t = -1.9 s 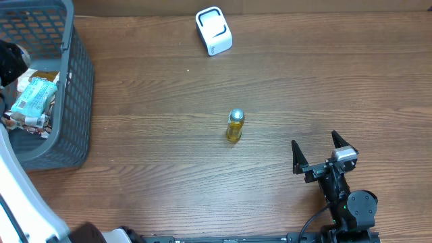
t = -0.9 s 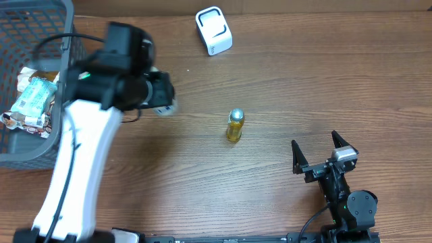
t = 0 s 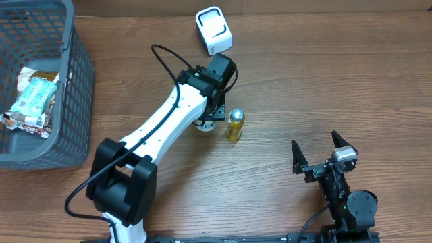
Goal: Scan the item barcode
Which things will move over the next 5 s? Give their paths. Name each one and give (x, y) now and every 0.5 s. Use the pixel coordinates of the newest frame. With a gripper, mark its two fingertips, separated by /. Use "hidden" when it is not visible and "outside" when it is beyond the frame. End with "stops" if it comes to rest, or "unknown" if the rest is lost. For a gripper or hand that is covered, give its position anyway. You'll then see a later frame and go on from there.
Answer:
robot's left gripper: (195, 113)/(214, 113) (194, 111)/(212, 111) (194, 111)/(212, 112) (193, 111)/(216, 114) (193, 111)/(217, 114) (192, 112)/(215, 114) (191, 105)/(218, 109) (175, 85)/(206, 88) (153, 71)/(154, 71) (109, 45)/(109, 45) (42, 41)/(42, 41)

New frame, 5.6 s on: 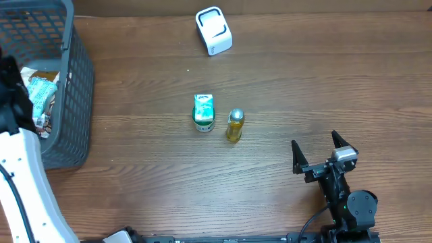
small teal tissue pack: (204, 107) (204, 107) (204, 107) (204, 107) (204, 107) (204, 107) (204, 107) (204, 107) (204, 107) (203, 103) (200, 84)
brown and cream snack bag: (32, 103) (32, 103) (32, 103) (33, 102) (34, 99) (35, 92) (5, 51) (112, 82) (167, 110) (175, 124) (173, 127)
long light-teal packet: (34, 97) (34, 97) (34, 97) (35, 96) (36, 93) (34, 83) hidden (147, 78) (164, 96) (174, 114) (175, 118)
robot's left gripper: outside outside/(18, 83) (6, 91)/(44, 92) (14, 104)/(49, 104) (31, 105)/(41, 105) (25, 95)/(36, 93) outside (112, 84)/(121, 83) (162, 114)/(169, 113) (170, 126)/(175, 125) (170, 128)/(176, 127)

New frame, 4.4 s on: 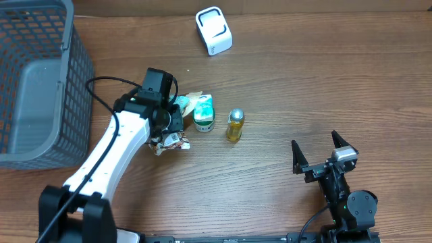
small teal tissue pack: (203, 107) (200, 84) stops
robot's left gripper: (169, 125)/(174, 124) (170, 128)/(175, 127) (164, 130)/(182, 126) (161, 132)/(181, 128) (138, 110)/(161, 105) (95, 113)/(128, 101) (90, 114)/(124, 102) stops

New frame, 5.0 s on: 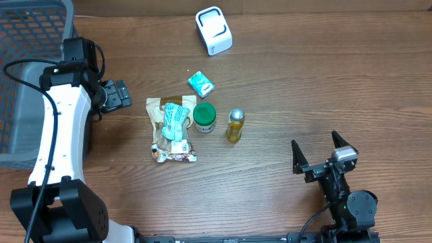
robot's right gripper: (296, 141)/(331, 132) (296, 141)/(331, 132) (296, 141)/(331, 132) (296, 142)/(328, 136) (308, 130)/(343, 126) (302, 118)/(337, 121) (275, 115)/(296, 119) (256, 120)/(281, 124) (233, 116)/(266, 119) (223, 109)/(256, 113) (225, 112)/(257, 116)

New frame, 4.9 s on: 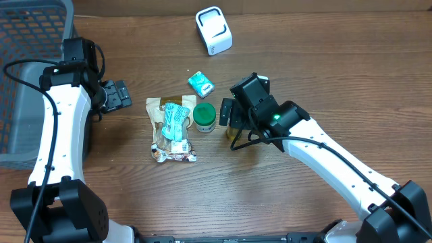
yellow bottle with silver cap: (235, 126) (235, 126) (235, 126) (235, 126) (235, 126) (235, 126) (235, 126) (235, 126) (240, 127) (242, 127) (267, 120)
robot's right gripper: (224, 112)/(257, 115) (221, 121)/(251, 123) (216, 101)/(250, 103) (219, 120)/(252, 120) (220, 120)/(249, 120) (228, 117)/(249, 120) (227, 119)/(246, 121) (230, 120)/(244, 121) (236, 124)/(250, 123) (242, 122)/(251, 122) (267, 114)/(276, 115)

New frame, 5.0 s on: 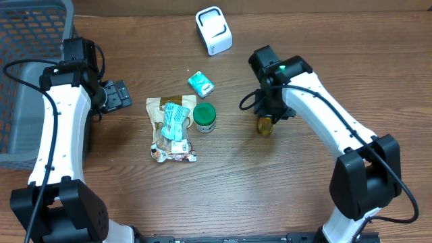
white jar with green lid: (205, 117) (205, 117) (205, 117) (205, 117) (205, 117) (205, 117) (205, 117) (209, 120) (227, 123) (240, 125) (241, 125)
robot's right gripper: (267, 114)/(276, 115) (262, 115)/(288, 116) (270, 94)/(300, 95) (230, 82)/(260, 85) (197, 101)/(229, 100) (192, 114)/(223, 112) (190, 117)/(220, 115) (200, 119)/(219, 117) (219, 123)/(238, 122) (234, 124)/(253, 124) (233, 126)/(254, 124)

